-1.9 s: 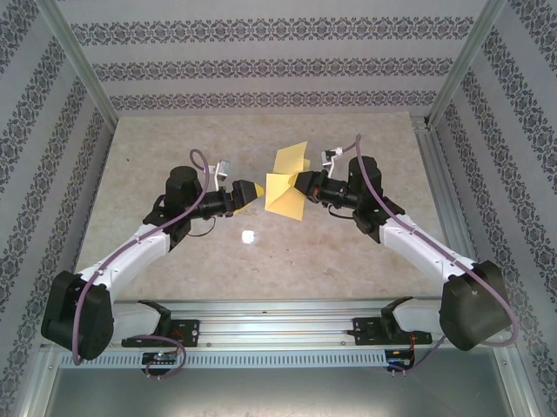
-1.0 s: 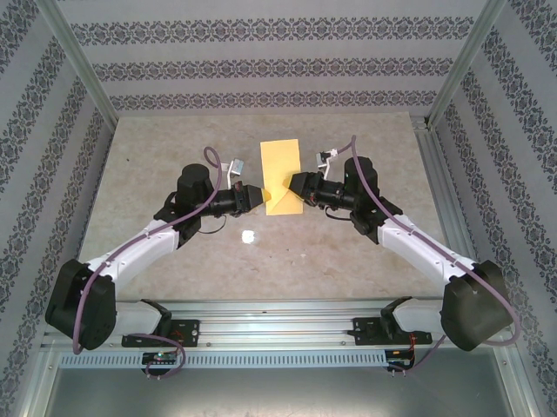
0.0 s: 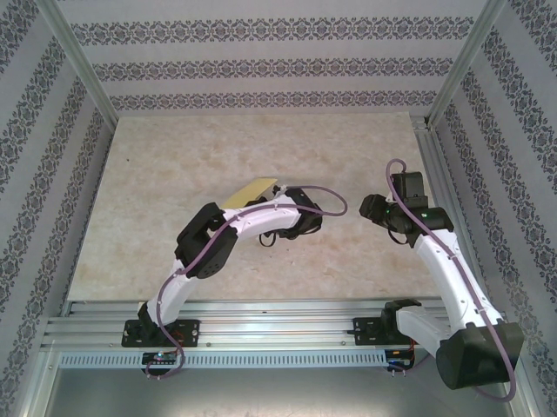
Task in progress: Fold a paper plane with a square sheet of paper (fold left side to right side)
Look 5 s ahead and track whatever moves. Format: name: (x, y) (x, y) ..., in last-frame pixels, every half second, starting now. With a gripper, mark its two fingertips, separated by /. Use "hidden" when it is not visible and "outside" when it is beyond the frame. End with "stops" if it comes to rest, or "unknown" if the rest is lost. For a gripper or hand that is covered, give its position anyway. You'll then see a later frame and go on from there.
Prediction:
yellow paper sheet: (252, 195) (252, 208) (254, 218) stops
robot's left gripper: (243, 210)/(243, 210) (248, 226)/(253, 233) (255, 222)/(278, 234) (211, 228)/(235, 222) (209, 234)/(230, 223) (213, 239)/(233, 227) (222, 239)/(237, 224) (224, 238)/(233, 227) (237, 228)/(244, 222) (234, 225)/(244, 217) (236, 229)/(237, 228)
robot's right gripper: (365, 207)/(379, 214) (366, 208)/(380, 214) (360, 206)/(373, 213) (278, 210)/(285, 213) (255, 209)/(262, 212) (261, 213)/(268, 216) stops

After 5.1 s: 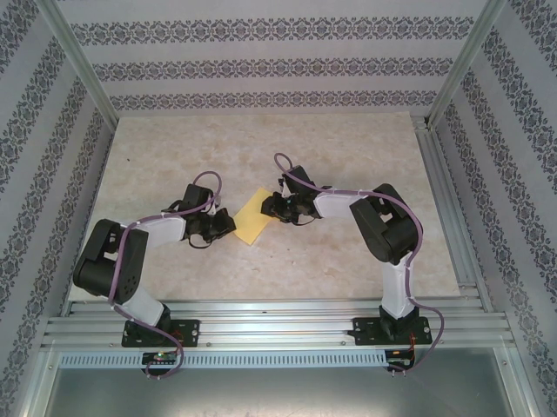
yellow paper sheet: (256, 215) (265, 212) (274, 215) (275, 215) (275, 215) (276, 215) (275, 215) (276, 214) (277, 214) stops
robot's left gripper: (235, 229)/(235, 229) (241, 223)/(242, 223) (252, 224)/(252, 224) (253, 224)/(254, 224) (254, 224)/(255, 224) (253, 224)/(257, 226) (243, 216)/(256, 220) (244, 232)/(249, 232) (248, 234)/(250, 234) (256, 228)/(257, 228) (263, 229)/(265, 229)
robot's right gripper: (262, 213)/(269, 216) (271, 190)/(278, 198) (255, 194)/(261, 204) (257, 203)/(264, 212) (257, 206)/(262, 212) (259, 212)/(260, 213) (260, 212)/(260, 212) (262, 210)/(262, 210) (264, 214)/(264, 214) (269, 213)/(269, 213) (265, 211)/(270, 213)

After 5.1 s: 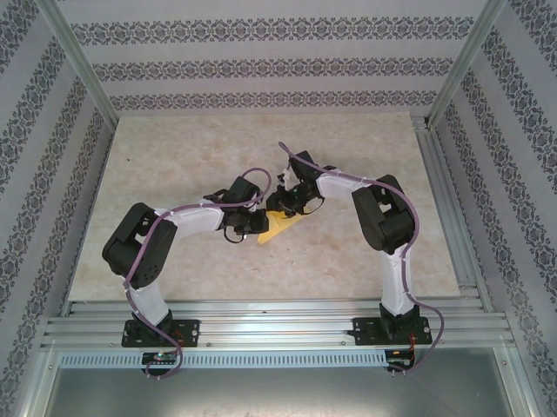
robot's left gripper: (264, 229)/(266, 229) (264, 229)/(266, 228) (264, 229)/(266, 228) (260, 220)/(269, 219) (263, 228)/(267, 227) (266, 228)/(269, 227) (265, 225)/(268, 224) (276, 224)/(279, 223) (274, 227)/(276, 227) (269, 234)/(270, 234) (268, 234)/(270, 234)
robot's right gripper: (266, 213)/(271, 215) (269, 219)/(275, 222) (272, 221)/(272, 221) (278, 218)/(278, 218) (280, 221)/(280, 221) stops

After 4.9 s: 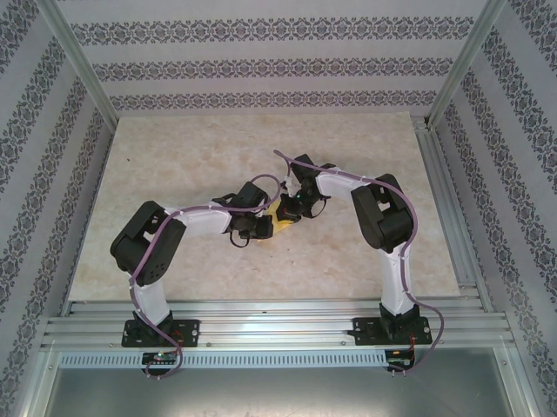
robot's left gripper: (268, 234)/(270, 234) (268, 235)/(270, 235) (268, 235)/(270, 235) (268, 234)/(270, 234) (269, 218)/(270, 217) (270, 227)/(270, 227) (265, 232)/(265, 232) (259, 243)/(260, 243) (269, 226)/(269, 226) (269, 238)/(269, 238) (268, 238)/(268, 237)
robot's right gripper: (278, 223)/(278, 223) (282, 215)/(286, 216) (275, 219)/(275, 219) (277, 225)/(277, 225) (277, 225)/(277, 225) (278, 225)/(278, 225) (278, 225)/(278, 225) (279, 225)/(279, 225) (279, 225)/(279, 225) (279, 225)/(279, 225) (284, 205)/(284, 205)

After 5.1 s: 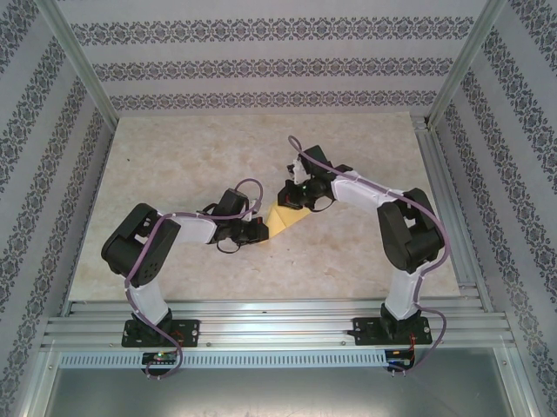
robot's right gripper: (278, 205)/(278, 205) (269, 217)/(269, 217) (265, 223)/(265, 223) (265, 218)/(265, 218) (275, 203)/(275, 203) (275, 202)/(275, 202) (266, 217)/(266, 217) (259, 220)/(259, 220) (261, 212)/(261, 212) (266, 200)/(266, 200) (280, 186)/(281, 187)

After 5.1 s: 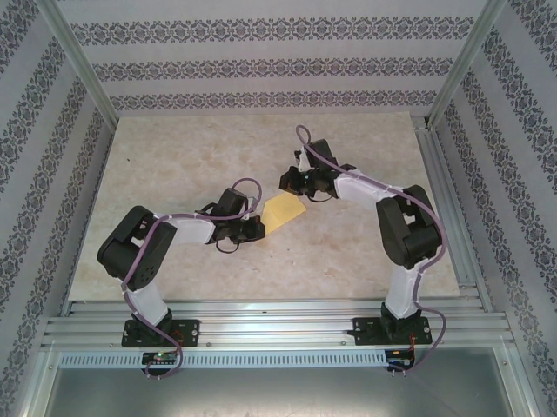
robot's left gripper: (264, 235)/(264, 235) (264, 236)/(264, 236) (260, 239)/(263, 239) (247, 248)/(250, 247) (250, 223)/(256, 221) (258, 225)/(265, 222) (263, 223)/(270, 221) (262, 224)/(268, 223) stops
robot's right gripper: (279, 187)/(279, 188) (270, 222)/(270, 222) (272, 224)/(272, 224) (272, 223)/(273, 223) (290, 187)/(295, 189) (294, 207)/(297, 208) (292, 211)/(295, 212) (291, 209)/(295, 211) (292, 209)/(295, 210) (300, 192)/(307, 196) (283, 198)/(288, 206)

